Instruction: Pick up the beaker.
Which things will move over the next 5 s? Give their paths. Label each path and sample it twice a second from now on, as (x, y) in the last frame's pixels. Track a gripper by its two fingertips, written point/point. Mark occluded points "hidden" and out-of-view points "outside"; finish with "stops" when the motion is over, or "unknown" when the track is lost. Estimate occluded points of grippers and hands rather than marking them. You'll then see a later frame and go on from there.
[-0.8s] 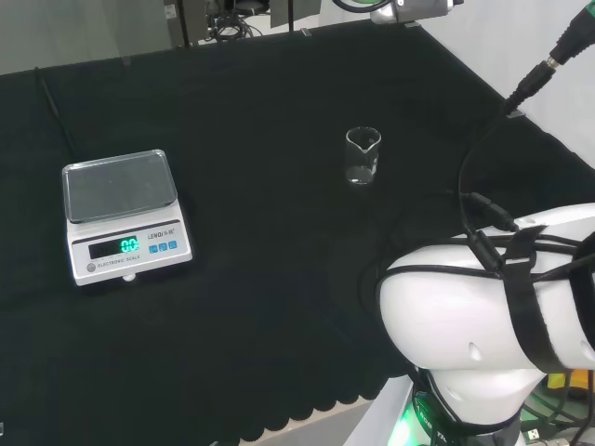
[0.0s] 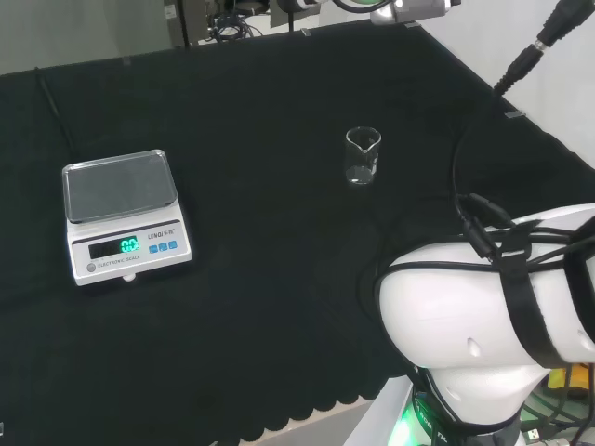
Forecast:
robot gripper: outside outside outside (316, 88)/(340, 36) (321, 110)/(345, 61) (326, 132)/(350, 87) (331, 143)/(354, 101) (335, 148)/(357, 107) (339, 153)/(359, 115) (346, 163)/(358, 129) (350, 166)/(356, 133)

